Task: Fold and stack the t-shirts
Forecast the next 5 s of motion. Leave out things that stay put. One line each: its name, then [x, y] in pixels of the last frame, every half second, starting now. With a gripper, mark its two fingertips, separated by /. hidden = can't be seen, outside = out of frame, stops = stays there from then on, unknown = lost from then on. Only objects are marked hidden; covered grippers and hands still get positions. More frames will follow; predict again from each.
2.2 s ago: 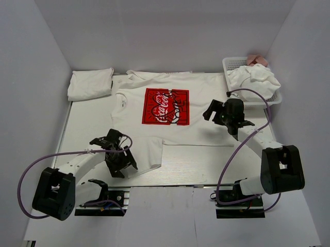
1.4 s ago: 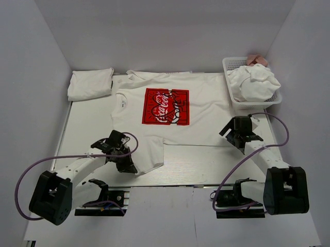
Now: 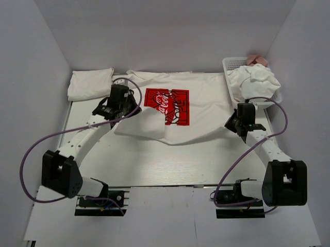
white t-shirt with red Coca-Cola print: [171, 107] [171, 100] [171, 98] [171, 98] [171, 100] [169, 114] [166, 128] stops
robot's left gripper: [141, 109]/[141, 109] [133, 86]/[133, 86] [131, 74]/[133, 74] [123, 88]/[138, 85] [127, 107]/[140, 102] [124, 135]/[137, 128] [111, 138]/[123, 127] [103, 138]/[115, 125] [103, 140]/[115, 127] [105, 140]/[116, 127] [108, 140]/[119, 128]
robot's right gripper: [227, 124]/[227, 124] [229, 108]/[229, 108] [227, 99]/[227, 99] [211, 96]/[225, 101] [197, 111]/[210, 115] [198, 133]/[212, 137] [177, 125]/[190, 123] [125, 116]/[135, 108] [129, 123]/[137, 116] [134, 120]/[135, 119] [137, 115]/[137, 115]

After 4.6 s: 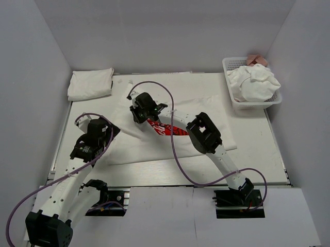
robot's left gripper: [105, 140]/[116, 127] [108, 140]/[119, 128] [108, 141]/[120, 129] [114, 110]/[127, 99] [125, 89]/[138, 82] [128, 85]/[139, 78] [135, 79]/[135, 79] [132, 84]/[132, 84] [129, 84]/[129, 84] [124, 97]/[124, 97] [123, 113]/[123, 113]
robot's right gripper: [134, 120]/[135, 119] [137, 114]/[137, 114] [142, 113]/[151, 110] [157, 102]/[172, 100] [186, 101]/[201, 101] [196, 107]/[210, 107] [205, 105]/[220, 107] [201, 90]/[214, 94] [204, 95]/[216, 100] [211, 99]/[211, 99] [215, 95]/[215, 95]

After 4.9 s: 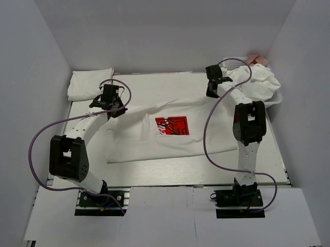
white t-shirt with red Coca-Cola print: [170, 130] [172, 133] [173, 135] [172, 136] [171, 136] [171, 136] [168, 133] [167, 132] [166, 132] [167, 129] [172, 120]
robot's left gripper: [123, 111]/[123, 111] [120, 119]/[120, 119] [124, 148]/[126, 147] [123, 144]/[136, 135] [130, 130]/[142, 122] [129, 130]/[141, 122] [126, 131]/[139, 123] [124, 132]/[137, 124] [123, 132]/[136, 124] [122, 133]/[135, 125] [136, 102]/[148, 95]
robot's right gripper: [214, 96]/[214, 96] [216, 99]/[216, 99] [219, 111]/[219, 111] [223, 119]/[232, 124] [216, 109]/[231, 115] [224, 127]/[226, 127] [223, 104]/[223, 104] [221, 100]/[221, 100] [219, 103]/[227, 107] [205, 100]/[218, 103] [192, 120]/[204, 123]

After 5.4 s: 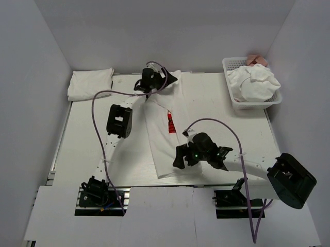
white t-shirt with red Coca-Cola print: [170, 127] [170, 126] [170, 126] [170, 126] [170, 126] [170, 126] [170, 125] [170, 114] [170, 108] [169, 105] [169, 104]
robot's left gripper: [168, 85]/[177, 80] [175, 83]/[184, 77] [161, 61]/[174, 57] [146, 152]/[159, 149] [141, 177]/[153, 174] [149, 180]/[152, 179] [155, 171]/[155, 171] [156, 137]/[156, 137] [151, 113]/[151, 113] [149, 103]/[149, 103] [141, 101]/[156, 98]
robot's right gripper: [173, 164]/[184, 159] [165, 167]/[174, 157] [176, 154]/[189, 149] [184, 167]/[198, 163] [183, 175]/[196, 170] [186, 175]/[193, 173] [191, 170]/[191, 170] [186, 140]/[186, 140] [187, 117]/[187, 117] [187, 106]/[187, 106] [182, 101]/[196, 103]

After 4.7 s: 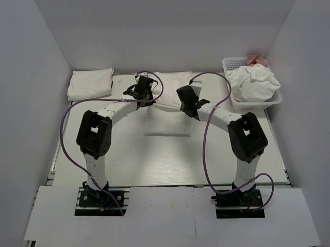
white t-shirt with red Coca-Cola print: [169, 104] [169, 104] [170, 104] [171, 103] [171, 103] [171, 104] [171, 104] [171, 108] [171, 118] [168, 121] [167, 117]
robot's left gripper: [150, 102]/[150, 102] [139, 106]/[154, 102] [133, 122]/[148, 118] [133, 125]/[148, 121] [141, 130]/[153, 127] [149, 133]/[151, 132] [151, 133]/[151, 133] [150, 135]/[150, 135] [147, 138]/[147, 138] [144, 122]/[144, 122] [142, 102]/[142, 102]
robot's right gripper: [187, 106]/[188, 106] [180, 104]/[195, 106] [171, 105]/[184, 104] [175, 95]/[188, 94] [185, 116]/[198, 117] [185, 129]/[198, 131] [188, 130]/[193, 131] [190, 136]/[190, 136] [191, 143]/[191, 143] [192, 131]/[192, 131] [190, 115]/[190, 115]

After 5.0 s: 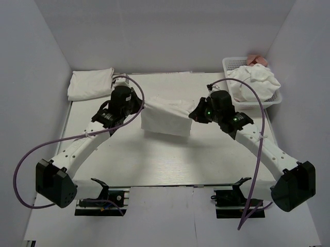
white t-shirt with red Coca-Cola print: [167, 117] [168, 108] [168, 96] [168, 93] [169, 106] [170, 138] [170, 151] [170, 151] [169, 149] [165, 144] [163, 138]
robot's left gripper: [142, 102]/[142, 102] [147, 90]/[147, 90] [148, 84]/[153, 82] [143, 74]/[156, 69] [157, 100]/[167, 95] [151, 148]/[164, 147] [143, 141]/[156, 139] [153, 136]/[154, 136] [151, 129]/[151, 129] [140, 127]/[140, 127] [135, 122]/[135, 122]
robot's right gripper: [190, 115]/[190, 115] [191, 103]/[191, 103] [183, 84]/[192, 88] [179, 73]/[190, 74] [170, 100]/[180, 102] [178, 154]/[189, 152] [188, 145]/[202, 145] [189, 140]/[197, 140] [188, 134]/[188, 134] [186, 127]/[186, 127] [183, 121]/[183, 121]

